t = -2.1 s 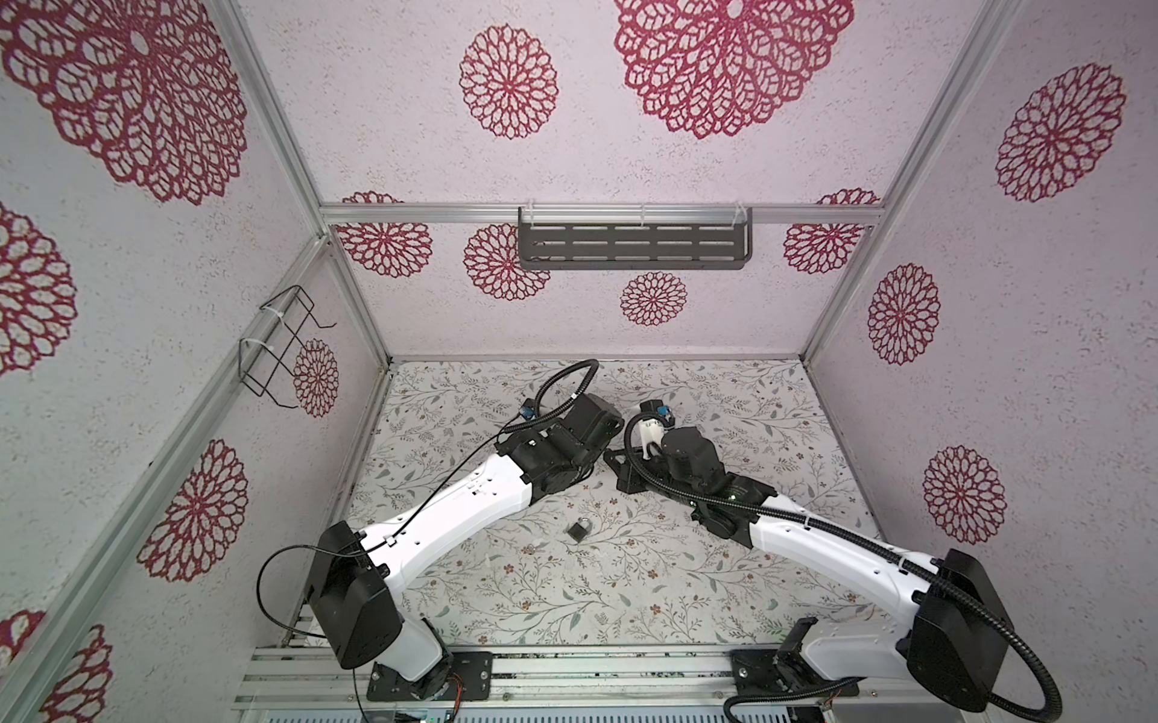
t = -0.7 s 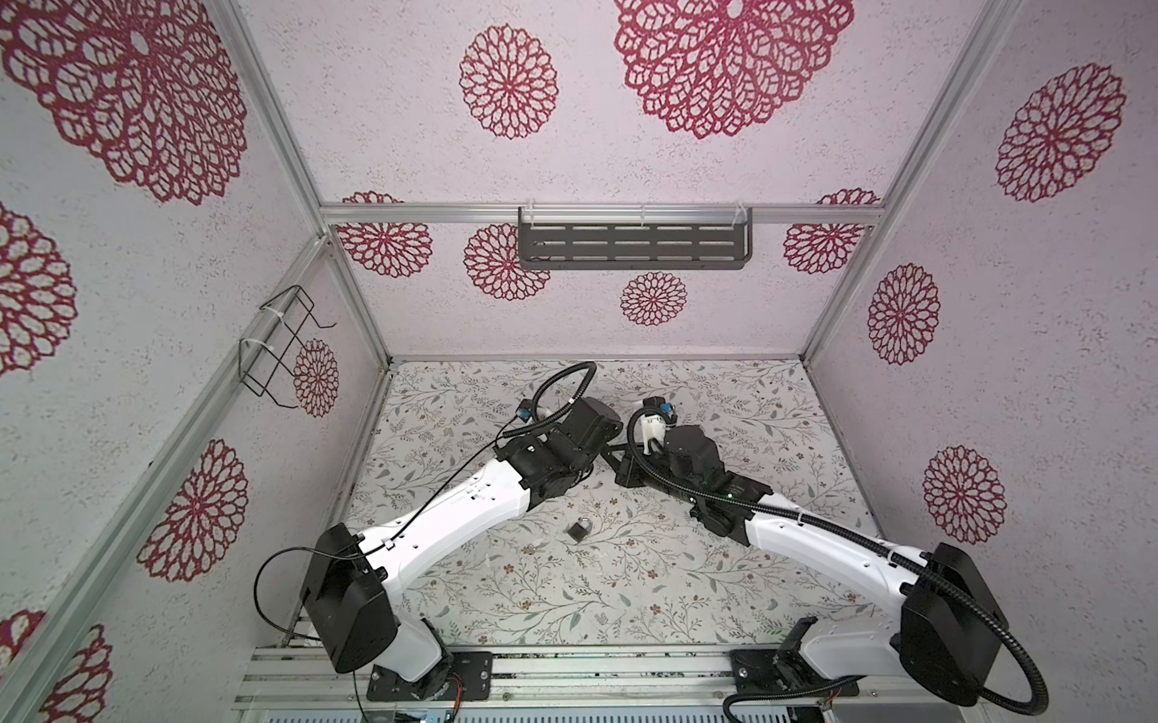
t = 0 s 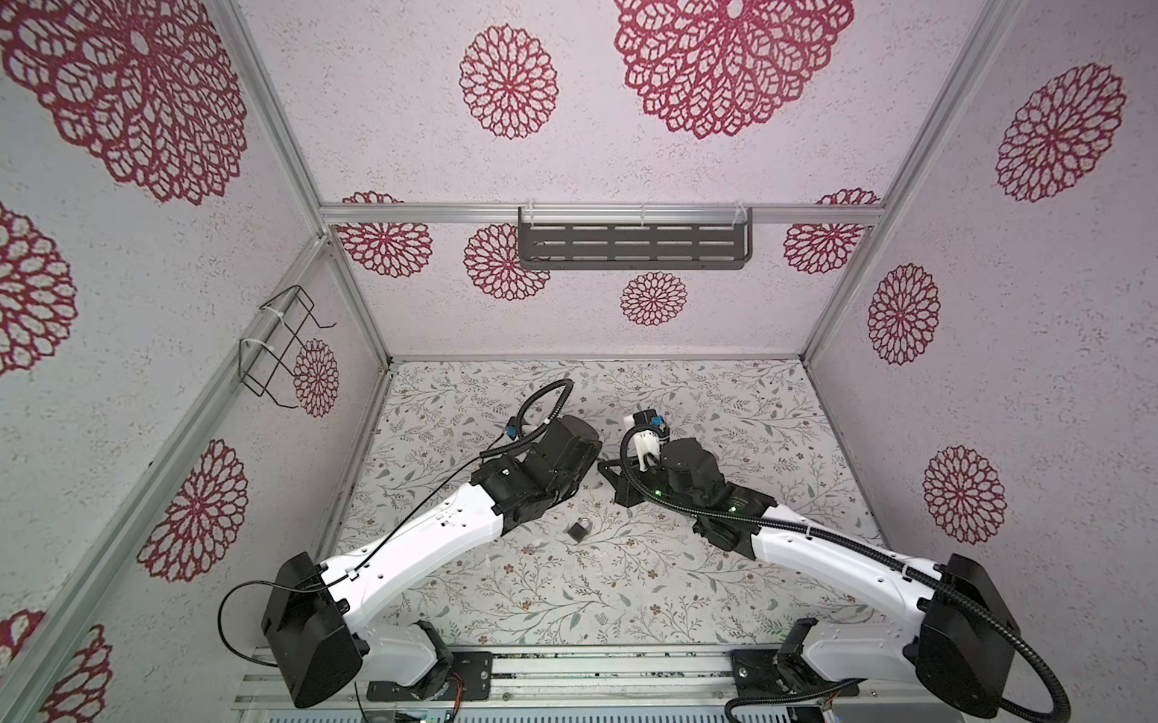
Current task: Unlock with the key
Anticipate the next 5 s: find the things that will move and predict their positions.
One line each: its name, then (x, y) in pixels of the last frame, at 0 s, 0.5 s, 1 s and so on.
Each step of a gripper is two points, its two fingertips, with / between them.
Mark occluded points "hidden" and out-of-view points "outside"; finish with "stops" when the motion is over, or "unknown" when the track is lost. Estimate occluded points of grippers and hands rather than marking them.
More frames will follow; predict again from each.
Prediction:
small key: (597, 461) (603, 458) (607, 454) (601, 455) (599, 457) (600, 456) (596, 454) (585, 462) (578, 468) (574, 469) (576, 459)
left gripper: (593, 446)/(584, 454) (600, 443)/(590, 451) (604, 441)/(595, 448) (596, 443)/(587, 450) (594, 442)/(585, 450) (598, 440)/(589, 447) (596, 441)/(587, 448) (581, 448)/(572, 455) stops

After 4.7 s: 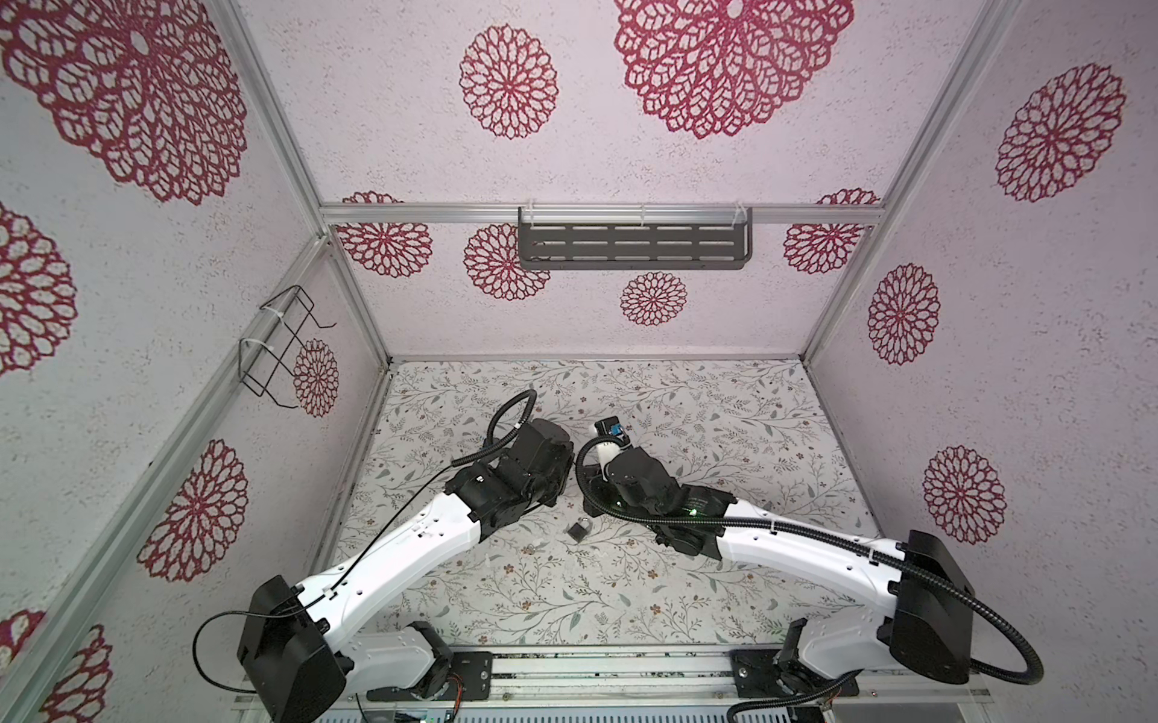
small dark padlock: hidden hidden hidden hidden hidden hidden hidden (584, 455) (615, 461) stops
small key: (575, 465) (577, 455) (576, 446) (578, 440) (581, 436) (583, 439) hidden hidden hidden hidden hidden
left gripper: (570, 454)/(561, 461) (573, 448)/(564, 455) (572, 441)/(563, 448) (574, 435)/(565, 442) (579, 429)/(570, 436) (580, 433)/(573, 440) (571, 451)/(572, 460) (580, 455)/(589, 461) (612, 457)/(622, 465) stops
right gripper: (581, 468)/(579, 474) (581, 458)/(579, 462) (578, 448)/(576, 453) (581, 440)/(579, 446) (585, 436)/(583, 442) (587, 441)/(585, 447) (595, 444)/(591, 452) (617, 445)/(615, 450) (619, 441)/(615, 446) (624, 430)/(621, 437) (635, 430)/(631, 437)

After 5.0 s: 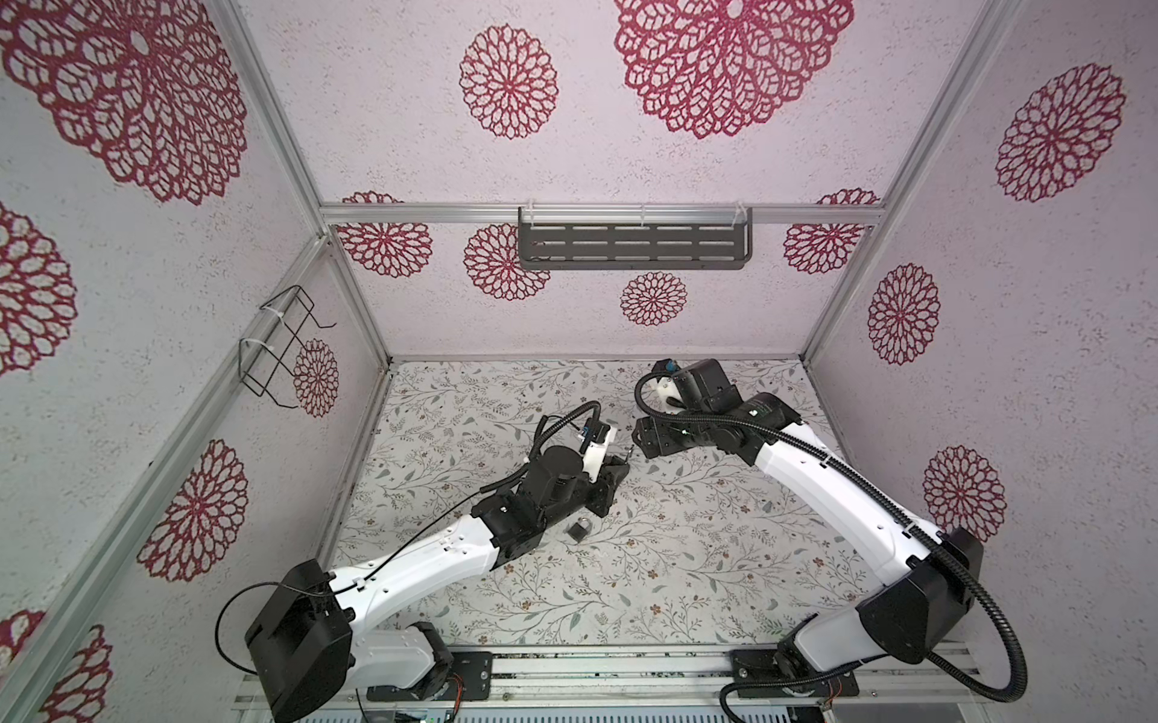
small dark padlock: (622, 461) (628, 459) (626, 457) (623, 454) (584, 452) hidden hidden (518, 501) stops
left gripper: (617, 459)/(628, 466) (622, 457)/(635, 466) (621, 454)/(633, 463) (616, 450)/(627, 459) (575, 454)/(586, 457) (536, 477)/(545, 481) (521, 501)/(532, 501) (514, 502)/(527, 501) (507, 505)/(530, 501) (502, 493)/(525, 496) (497, 473)/(513, 490)
right gripper: (635, 430)/(631, 437) (631, 425)/(628, 430) (637, 432)/(633, 437) (642, 428)/(639, 434) (640, 401)/(637, 407) (608, 381)/(606, 389) (593, 374)/(590, 380) (592, 374)/(590, 380) (593, 374)/(591, 380) (579, 426)/(579, 434) (554, 510)/(557, 521)

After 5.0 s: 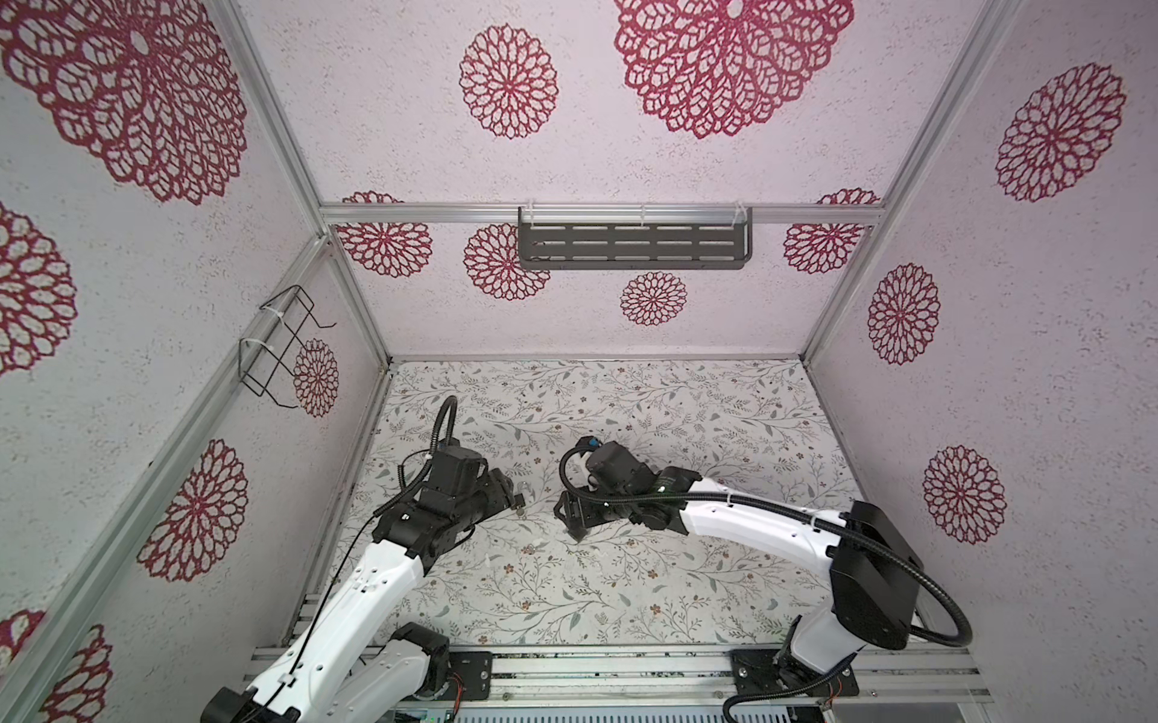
small key: (528, 548) (528, 548) (528, 548) (528, 548) (528, 548) (529, 546) (534, 530) (560, 493) (579, 468) (584, 455) (581, 449)
left gripper: (498, 472)/(514, 490) (484, 485)/(499, 497) (480, 490)/(496, 499) (478, 492)/(494, 501) (478, 492)/(492, 501) (478, 493)/(493, 502) (483, 485)/(498, 494) (498, 465)/(518, 469) (527, 453)/(549, 454) (562, 444)/(580, 447) (584, 427)/(586, 452)
right gripper: (555, 508)/(559, 519) (527, 538)/(534, 549) (523, 544)/(532, 553) (523, 544)/(530, 553) (525, 546)/(528, 551) (525, 544)/(529, 549) (534, 527)/(536, 532) (562, 492)/(563, 497) (584, 469)/(583, 473) (589, 455)/(587, 460) (585, 449)/(583, 454)

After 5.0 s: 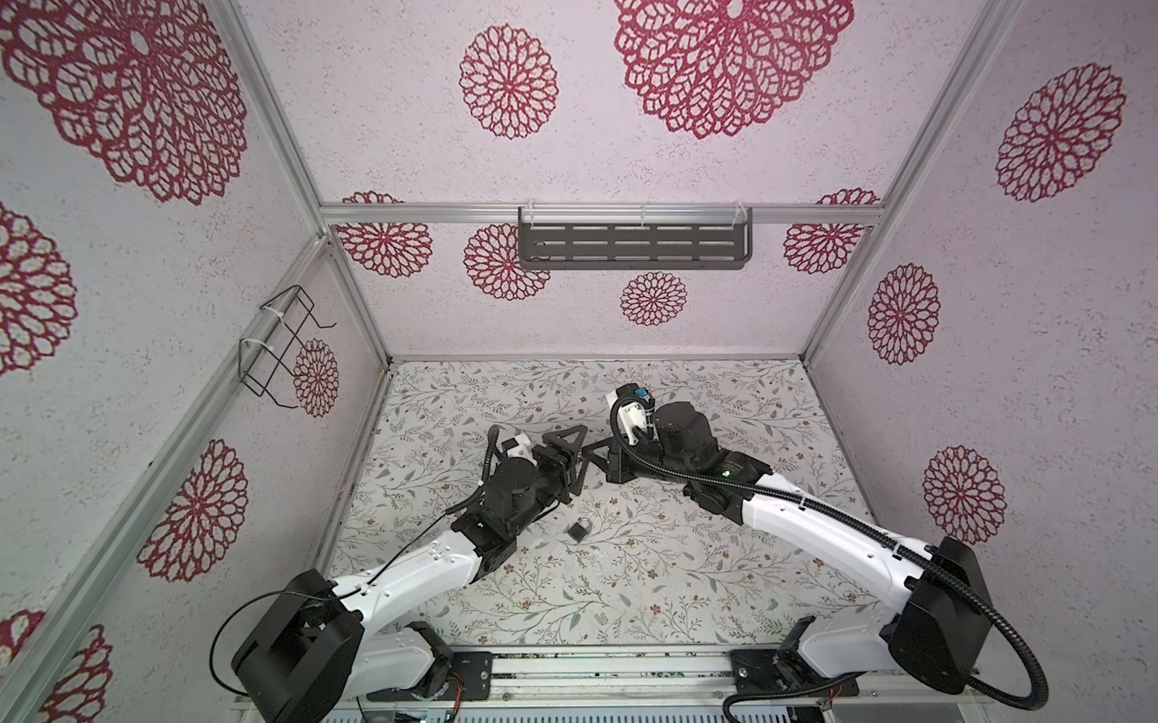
small key: (581, 448) (583, 452) (584, 452) (586, 452) (593, 448) (594, 458) (597, 446) (600, 439) (601, 439) (609, 437) (631, 446)
left gripper: (584, 427)/(586, 452) (579, 429)/(582, 450) (575, 437)/(581, 446) (577, 440)/(581, 446) (584, 424)/(588, 429) (595, 418)/(599, 423) (607, 415)/(610, 421) (613, 412)/(616, 418) (614, 410)/(618, 418) (610, 412)/(615, 419) (592, 435)/(599, 446)
right gripper: (584, 448)/(583, 454) (588, 452)/(586, 457) (590, 452)/(588, 455) (591, 452)/(590, 457) (597, 449)/(597, 454) (597, 460)/(597, 465) (601, 447)/(601, 452) (603, 440)/(603, 446) (605, 441)/(605, 446) (612, 441)/(612, 446) (634, 453)/(633, 457)

